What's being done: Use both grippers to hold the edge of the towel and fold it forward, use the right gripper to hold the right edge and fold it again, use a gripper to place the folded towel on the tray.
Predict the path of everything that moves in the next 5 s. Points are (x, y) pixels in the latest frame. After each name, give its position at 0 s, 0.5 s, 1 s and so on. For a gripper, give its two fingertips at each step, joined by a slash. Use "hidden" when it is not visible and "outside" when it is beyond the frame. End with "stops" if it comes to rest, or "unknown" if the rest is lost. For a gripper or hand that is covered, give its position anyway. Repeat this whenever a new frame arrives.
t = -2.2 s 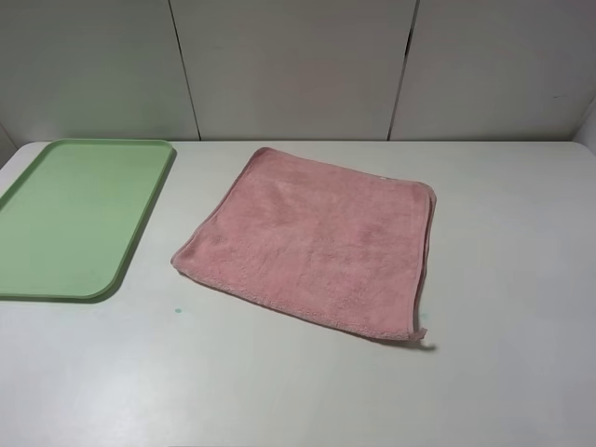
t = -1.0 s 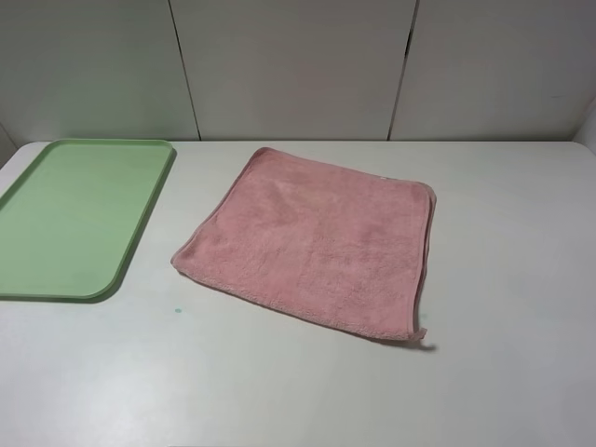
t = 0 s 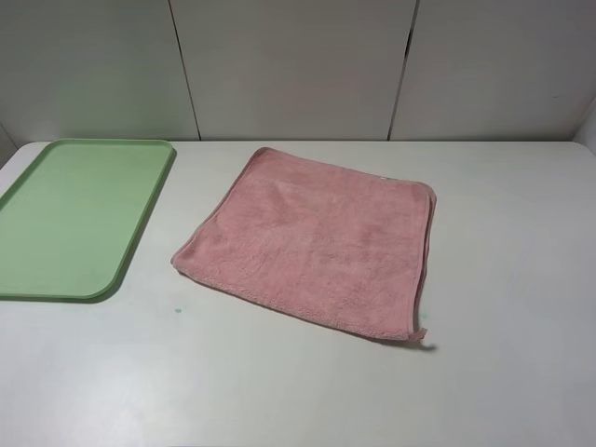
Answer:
left gripper: outside outside outside (55, 237)/(51, 149) (97, 248)/(104, 173) (140, 260)/(158, 199) (161, 282)/(187, 226) (171, 293)/(200, 241) (173, 298)/(204, 247) stops
right gripper: outside outside outside (543, 185)/(585, 149) (509, 223)/(539, 173) (475, 262)/(493, 198) (465, 274)/(480, 215) (441, 286)/(452, 225) (408, 296)/(413, 230) (390, 319)/(395, 250) (393, 333)/(403, 266)

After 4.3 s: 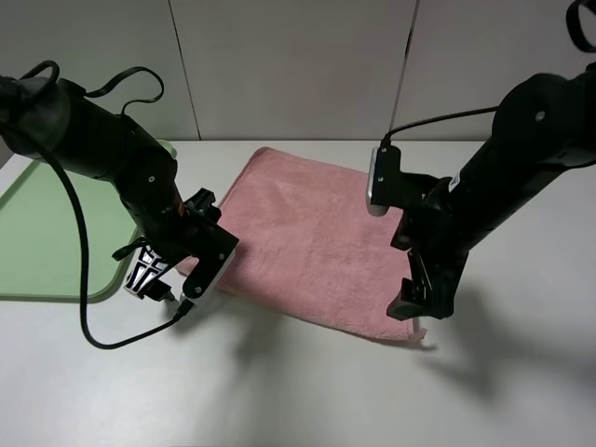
pink towel: (315, 242) (315, 242) (315, 242) (315, 242) (315, 242) (315, 242) (315, 240) (314, 238) (311, 234) (306, 232) (303, 236)
left gripper: (173, 299)/(205, 250) (173, 299)/(205, 250) (173, 299)/(205, 250) (173, 299)/(205, 250) (178, 291)/(200, 256) (186, 279)/(195, 264) (195, 271)/(198, 265) (192, 268)/(196, 262) (176, 249)/(180, 243) (149, 225)/(152, 220) (128, 220)/(131, 215)
right gripper: (388, 314)/(392, 245) (392, 328)/(400, 260) (395, 341)/(408, 275) (397, 355)/(413, 291) (395, 355)/(408, 310) (392, 345)/(402, 327) (394, 328)/(397, 323) (395, 321)/(398, 316) (395, 301)/(397, 296) (401, 284)/(404, 280) (414, 276)/(417, 271)

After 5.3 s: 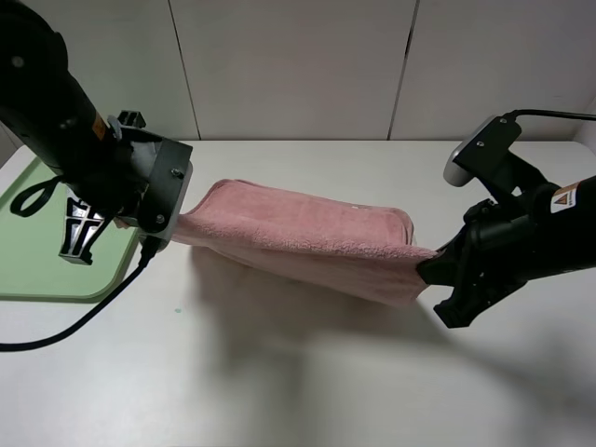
left gripper: (124, 223)/(128, 217) (145, 206)/(150, 201) (171, 195)/(176, 191) (196, 189)/(202, 185) (208, 184)/(213, 180) (210, 188)/(216, 184) (215, 193)/(220, 171) (218, 199)/(223, 162) (217, 200)/(222, 160) (212, 188)/(206, 151) (164, 153)/(181, 134)
right gripper: (417, 271)/(420, 266) (404, 248)/(407, 242) (399, 232)/(402, 227) (405, 226)/(407, 220) (398, 226)/(400, 222) (398, 222)/(400, 217) (395, 220)/(399, 202) (393, 218)/(397, 195) (391, 215)/(395, 192) (388, 215)/(397, 188) (389, 223)/(414, 197)

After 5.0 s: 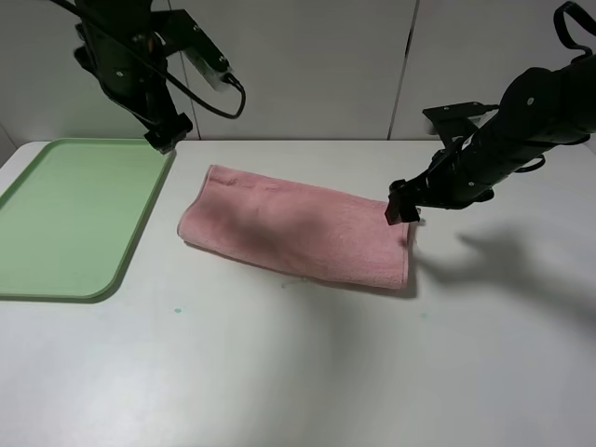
left gripper: (164, 153)/(181, 134) (147, 140)/(157, 105) (112, 163)/(111, 131) (97, 183)/(95, 158) (99, 192)/(102, 173) stops
right gripper: (389, 223)/(414, 197) (390, 228)/(433, 208) (390, 228)/(443, 215) (390, 227)/(447, 219) (389, 224)/(449, 224) (388, 222)/(450, 230) (384, 216)/(443, 231) (373, 229)/(430, 241) (373, 234)/(420, 243) (395, 241)/(401, 242) (391, 245)/(397, 246)

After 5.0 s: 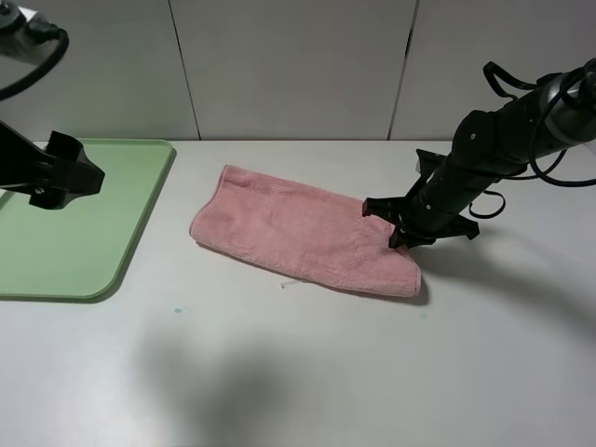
pink towel: (304, 233) (347, 242) (417, 258) (446, 260) (453, 259) (433, 256) (416, 252) (400, 246) (386, 240) (375, 234) (369, 235)
right gripper: (391, 246)/(397, 246) (438, 243)/(443, 243) (507, 254)/(512, 252) (536, 240)/(541, 238) (524, 222)/(530, 220) (480, 212)/(487, 209) (441, 204)/(448, 201) (406, 197)/(412, 195) (373, 191)/(379, 188) (352, 185)/(359, 183) (337, 180)/(359, 182)

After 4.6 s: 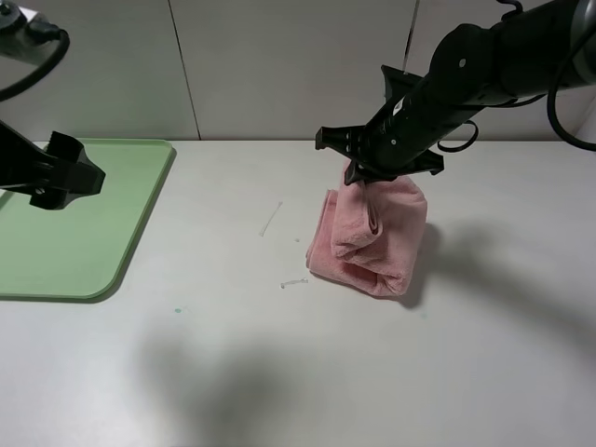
pink towel: (372, 233) (368, 236) (364, 239) stops
right gripper: (346, 183)/(353, 182) (333, 179)/(362, 183) (319, 175)/(370, 184) (320, 167)/(377, 180) (339, 154)/(380, 169) (361, 144)/(386, 160) (437, 172)/(461, 193) (507, 170)/(532, 197) (523, 210)/(561, 238) outside outside

